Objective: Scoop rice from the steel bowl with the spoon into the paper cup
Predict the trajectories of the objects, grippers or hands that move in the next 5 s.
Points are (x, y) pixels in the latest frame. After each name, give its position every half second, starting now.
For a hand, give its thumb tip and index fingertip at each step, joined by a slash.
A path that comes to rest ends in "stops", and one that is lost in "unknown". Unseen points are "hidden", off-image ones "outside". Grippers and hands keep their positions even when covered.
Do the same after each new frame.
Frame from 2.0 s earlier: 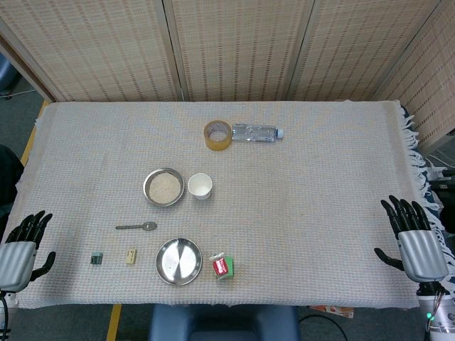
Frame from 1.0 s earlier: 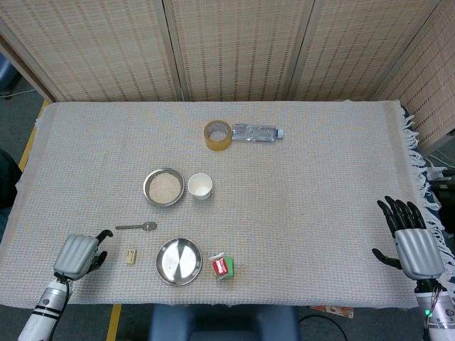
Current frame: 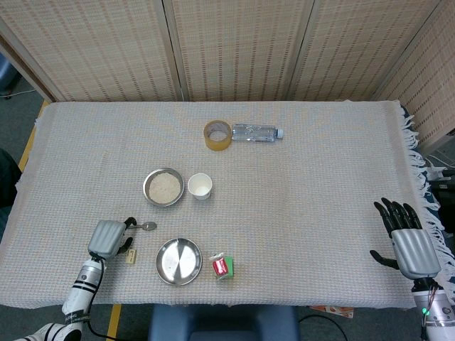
metal spoon: (136, 227) (136, 227) (136, 228) (136, 229) (134, 230) (129, 225) (128, 206) (128, 187) hidden (141, 183) (143, 185)
left robot hand: (131, 238)/(135, 224) (132, 236)/(134, 225) (130, 232)/(132, 227) (130, 232)/(131, 227) (129, 232)/(130, 227) (124, 226)/(124, 221) (122, 208)/(122, 202) (127, 189)/(127, 183) (135, 184)/(137, 178) (142, 185)/(145, 180) (146, 187)/(150, 182)

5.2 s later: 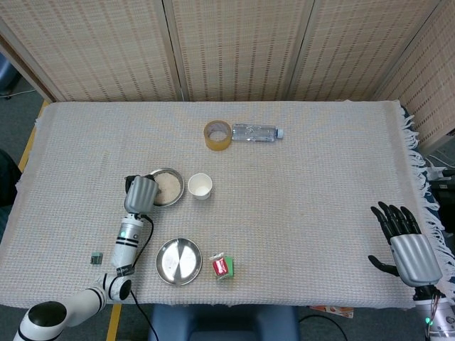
metal spoon: (144, 185) (145, 187) (145, 190) (143, 183) (148, 181) (162, 180) (175, 182) (181, 180) (185, 178) stops
left robot hand: (146, 188)/(151, 183) (146, 190)/(151, 185) (144, 191)/(145, 185) (138, 185)/(139, 179) (141, 183)/(142, 176) (155, 182)/(157, 175) (169, 183)/(171, 176) (178, 182)/(181, 175) (185, 179)/(189, 173) (191, 182)/(196, 178) (191, 181)/(197, 177)
right robot hand: (369, 256)/(372, 207) (369, 256)/(372, 207) (368, 257)/(371, 207) (368, 257)/(370, 208) (368, 258)/(369, 208) (368, 258)/(369, 208) (370, 258)/(371, 208) (372, 258)/(374, 208) (373, 259)/(376, 209) (370, 263)/(371, 213) (370, 267)/(369, 217)

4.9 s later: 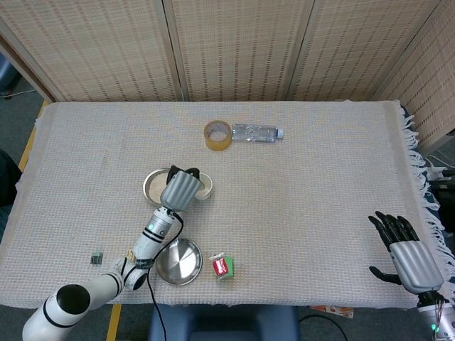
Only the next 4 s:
metal spoon: (188, 178) (188, 175) (187, 173) (192, 177) (191, 175) (182, 168) (177, 196) (170, 245) (178, 256)
left robot hand: (191, 182)/(197, 178) (190, 178)/(196, 175) (189, 177)/(194, 175) (194, 182)/(201, 183) (193, 180)/(199, 181) (180, 172)/(185, 171) (171, 196)/(173, 190) (162, 244)/(165, 238) (172, 256)/(176, 250)

